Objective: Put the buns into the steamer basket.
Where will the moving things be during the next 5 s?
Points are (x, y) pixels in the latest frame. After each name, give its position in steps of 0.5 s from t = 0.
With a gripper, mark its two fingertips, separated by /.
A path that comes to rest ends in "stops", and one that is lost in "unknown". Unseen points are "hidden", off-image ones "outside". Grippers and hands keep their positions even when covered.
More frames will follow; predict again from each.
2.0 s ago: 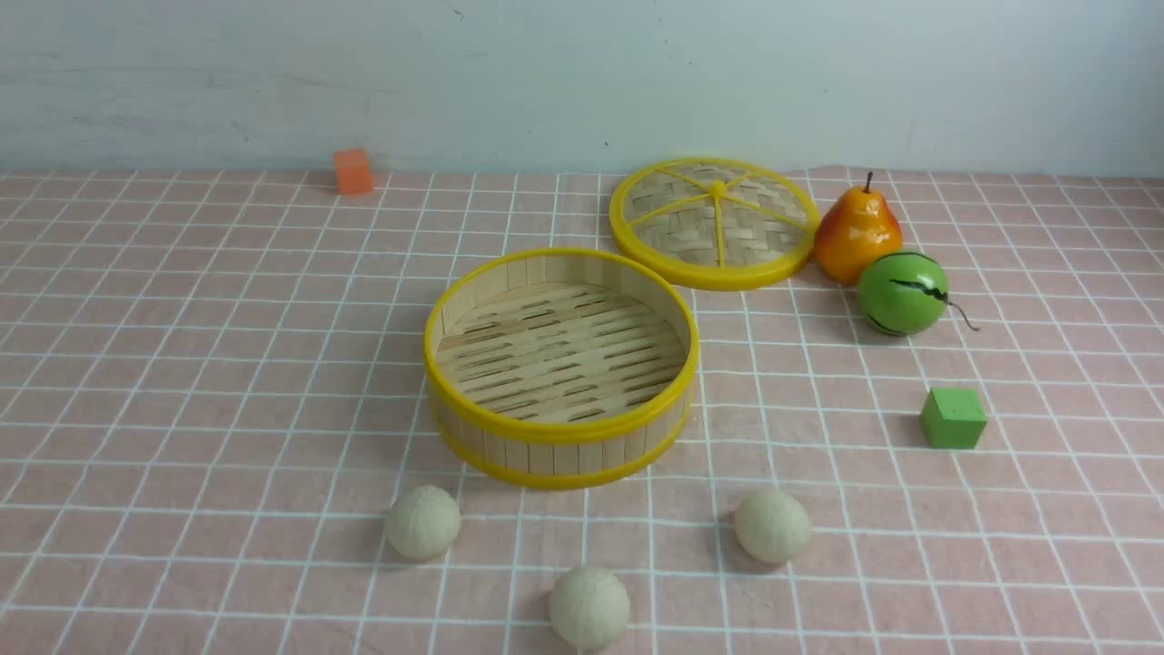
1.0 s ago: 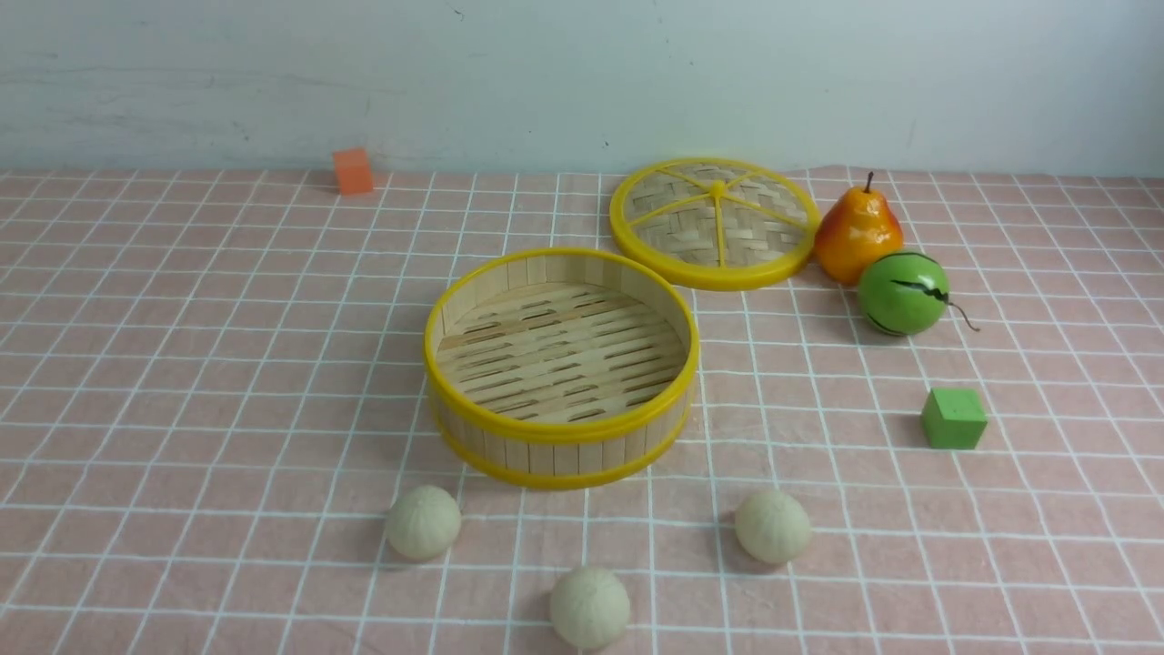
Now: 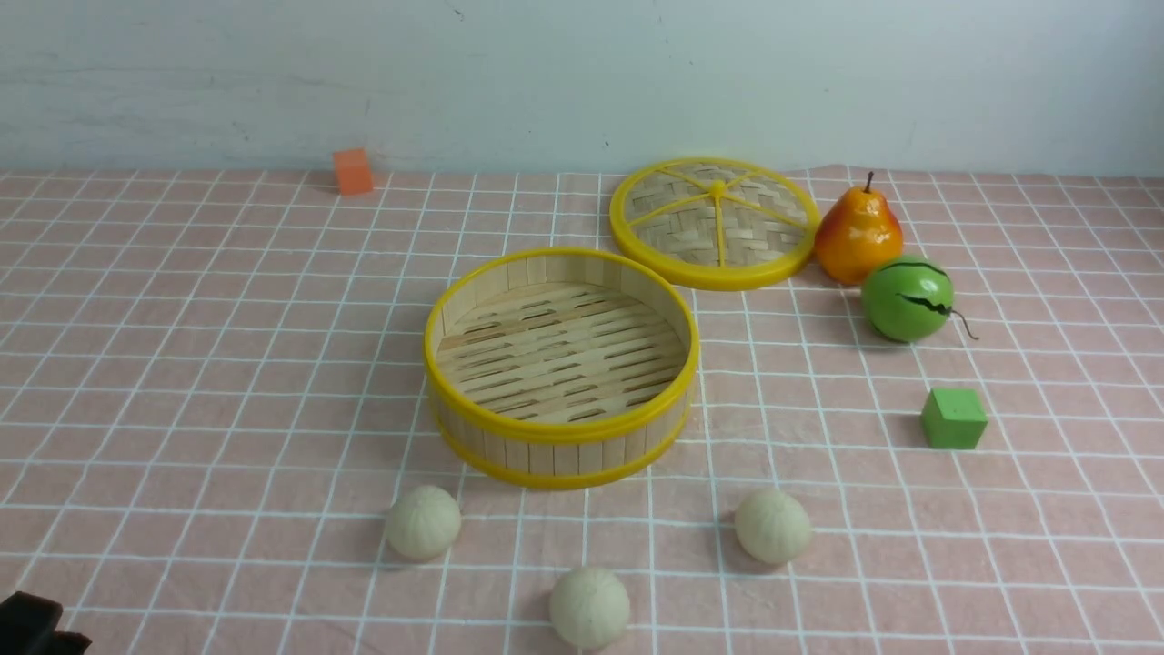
white bun: (422, 522) (422, 522) (422, 522) (422, 522) (421, 522) (442, 476) (495, 362) (518, 338) (519, 354) stops
robot's left gripper: (56, 648)/(42, 614) (8, 530)/(8, 530) (115, 502)/(115, 502) (330, 478)/(352, 483) (397, 507)/(470, 534) (428, 513)/(440, 517) (536, 260)/(538, 261) (506, 346)/(547, 359) (479, 241)/(551, 256) (327, 39)/(356, 40) outside

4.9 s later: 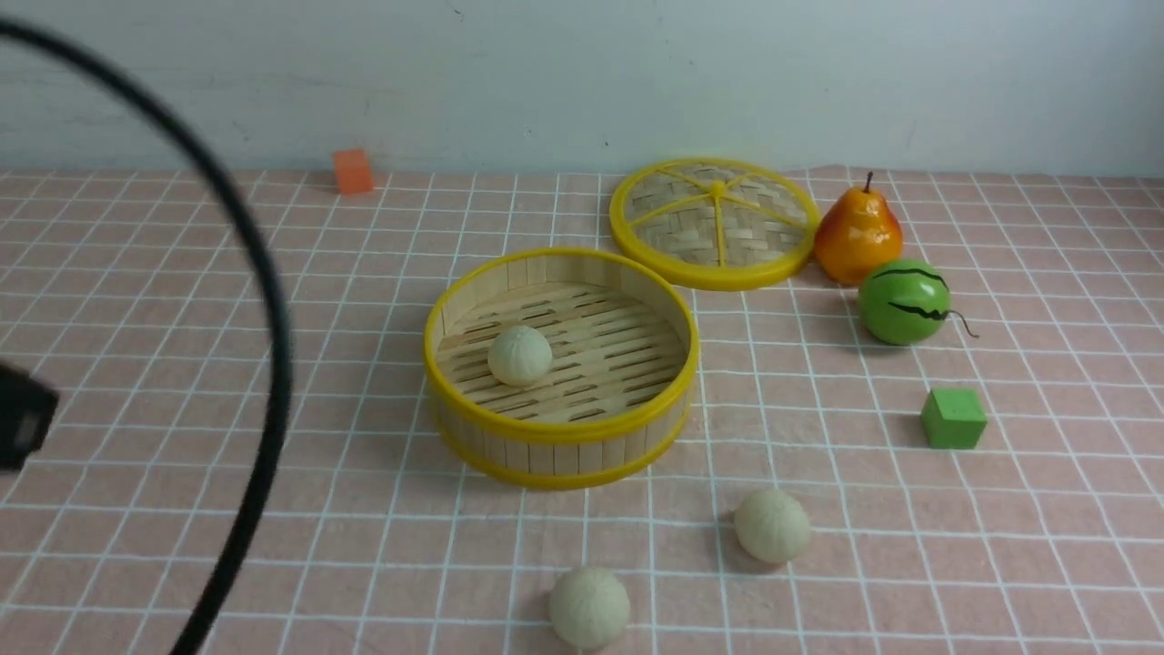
white bun: (589, 606) (589, 606) (589, 606) (589, 606) (589, 606) (589, 606) (589, 606) (591, 609) (586, 442) (589, 380) (592, 394)
robot's left gripper: (38, 406)/(38, 406) outside outside outside (10, 576)/(10, 576) (12, 578)/(12, 578) (21, 584)/(21, 584) (22, 585)/(23, 585) (21, 584)/(24, 585) (21, 584)/(24, 585) (16, 597)/(19, 598)
robot's right gripper: outside outside outside outside outside (847, 507)/(848, 504) (586, 586)/(624, 533) (561, 626)/(599, 576) (556, 445)/(560, 441) (596, 334)/(602, 330) (560, 400)/(620, 367)

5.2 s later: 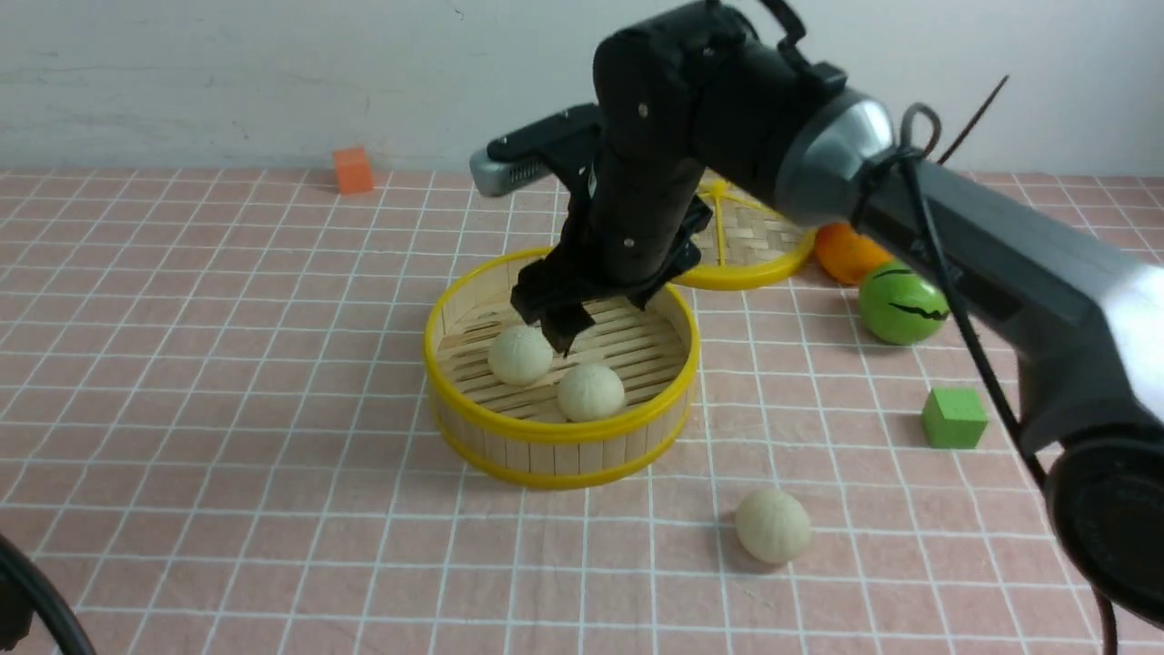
white bun: (773, 526) (773, 526) (773, 526) (765, 530) (704, 458) (609, 335) (628, 338) stops
robot's left gripper: (14, 601)/(18, 602) (13, 604)/(20, 606) (13, 604)/(20, 606) (14, 601)/(21, 603) (15, 598)/(23, 601) (19, 586)/(28, 590) outside/(8, 637) (17, 586)/(29, 590) stops
robot's right gripper: (555, 339)/(630, 300) (649, 286)/(707, 253) (757, 512)/(813, 482) (742, 532)/(794, 511) (709, 385)/(714, 383) (606, 320)/(617, 317) (611, 294)/(677, 284) outside outside outside outside

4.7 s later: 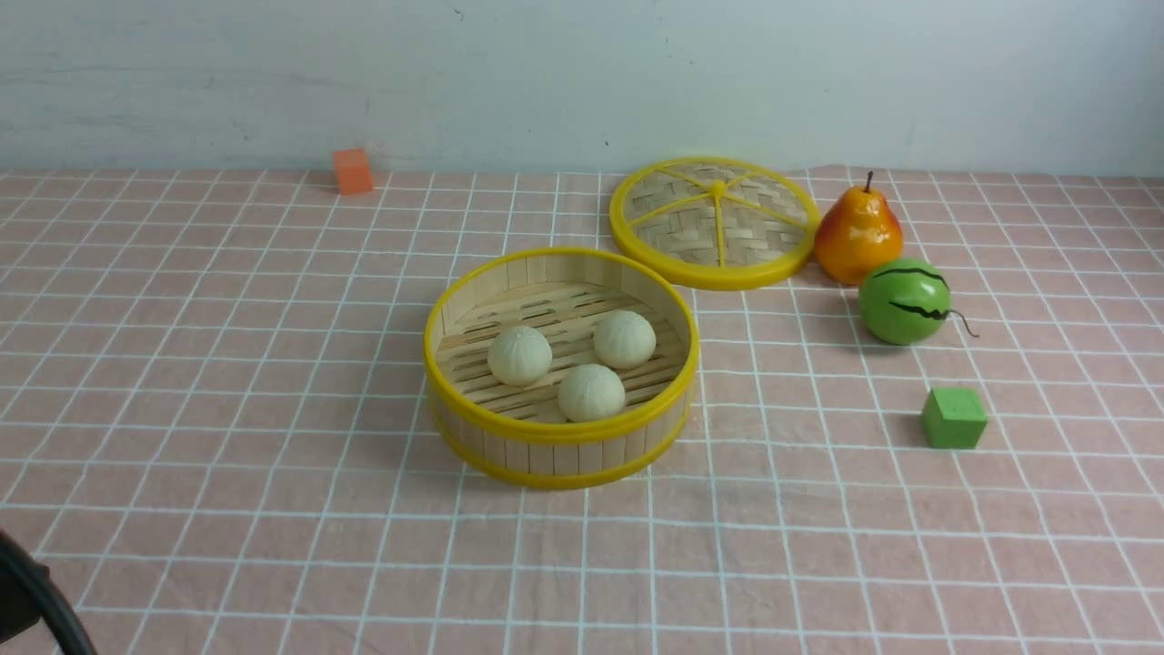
robot's left gripper: (14, 585)/(31, 590) (13, 584)/(33, 590) (12, 583)/(35, 591) (11, 583)/(36, 592) (10, 583)/(37, 592) (66, 568)/(79, 572) outside outside outside outside outside

